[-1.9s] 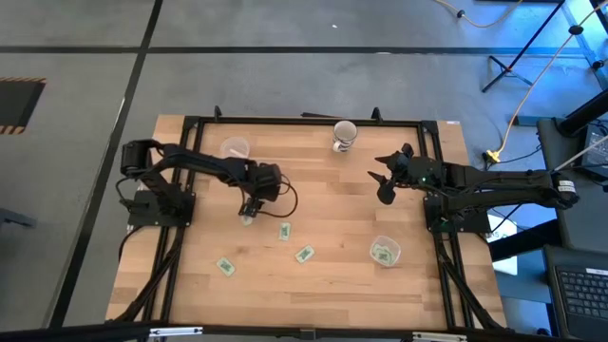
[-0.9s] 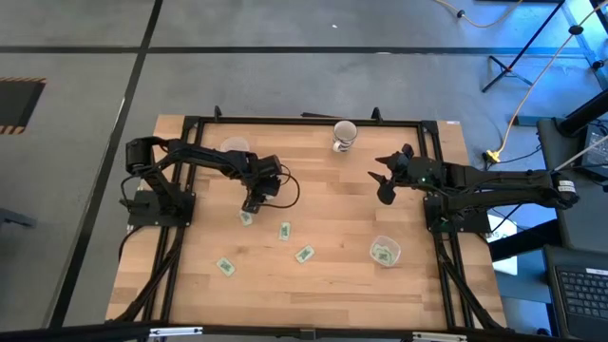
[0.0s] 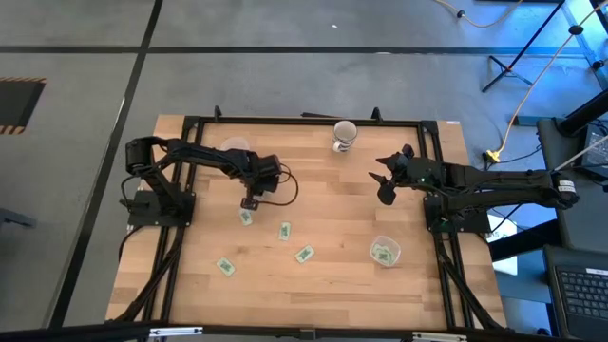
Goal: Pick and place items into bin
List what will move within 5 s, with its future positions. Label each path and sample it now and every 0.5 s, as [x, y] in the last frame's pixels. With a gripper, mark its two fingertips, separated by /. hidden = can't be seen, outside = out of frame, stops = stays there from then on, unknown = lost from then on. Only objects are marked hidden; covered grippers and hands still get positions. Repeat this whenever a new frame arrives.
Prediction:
small green-and-white packet: [262, 193] [248, 181] hidden hidden hidden hidden hidden hidden [236, 155] stops
robot's left gripper: [264, 190]/[263, 191] [257, 185]/[257, 185] [241, 145]/[241, 146] [236, 147]/[236, 148] [236, 150]/[236, 150] [231, 147]/[233, 151] [245, 147]/[247, 155] [261, 190]/[255, 201] [252, 208]/[244, 217] [252, 212]/[243, 219] [252, 215]/[243, 222]

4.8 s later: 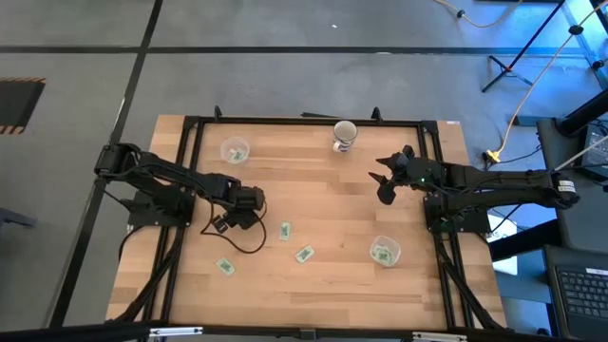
robot's left gripper: [253, 214]/[244, 222] [250, 217]/[240, 223] [249, 218]/[241, 222] [246, 219]/[242, 221] [247, 214]/[245, 216] [242, 204]/[241, 205] [241, 151]/[241, 154] [237, 148]/[238, 151] [236, 147]/[237, 150] [233, 142]/[235, 149] [264, 166]/[262, 176]

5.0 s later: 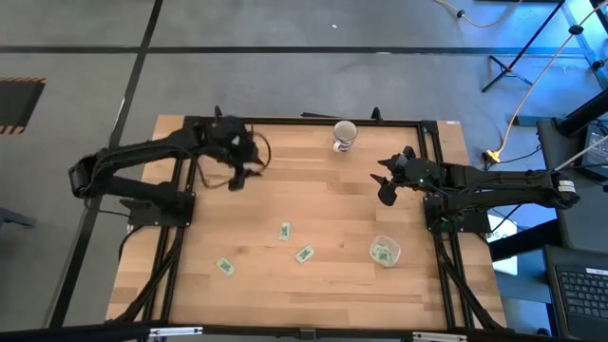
small green-and-white packet: [285, 231] [285, 231] [285, 231] [285, 231] [285, 231] [281, 230] [276, 230] [272, 229] [267, 224] [263, 219] hidden
robot's left gripper: [264, 166]/[262, 176] [286, 206]/[279, 216] [293, 219]/[284, 226] [295, 227]/[288, 235] [291, 228]/[285, 236] [279, 229]/[275, 235] [271, 229]/[267, 235] [272, 229]/[268, 235] [268, 231]/[267, 233] [263, 215]/[262, 216] [244, 155]/[244, 157]

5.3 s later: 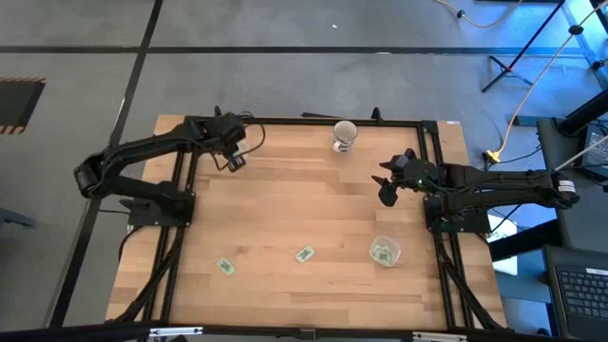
robot's left gripper: [234, 145]/[235, 146] [238, 145]/[238, 146] [235, 148]/[237, 150] [244, 145]/[248, 151] [267, 201]/[262, 211] [251, 250]/[244, 257] [233, 261]/[226, 268] [232, 260]/[226, 266] [231, 261]/[227, 264] [230, 261]/[228, 262] [229, 258]/[229, 259]

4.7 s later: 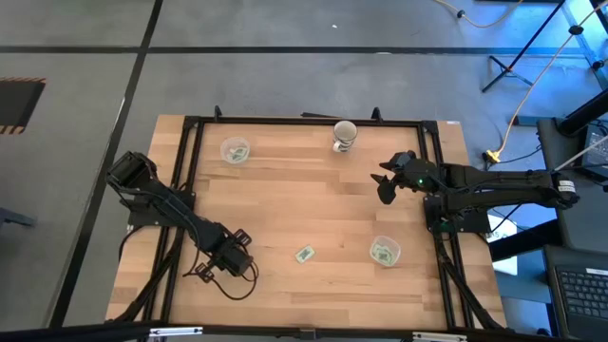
robot's left gripper: [229, 262]/[229, 262] [229, 250]/[229, 251] [233, 178]/[233, 178] [234, 154]/[234, 154] [232, 148]/[232, 148] [233, 154]/[234, 154] [232, 143]/[236, 148] [276, 161]/[277, 168] [296, 227]/[291, 233] [299, 249]/[293, 254] [301, 256]/[295, 260]

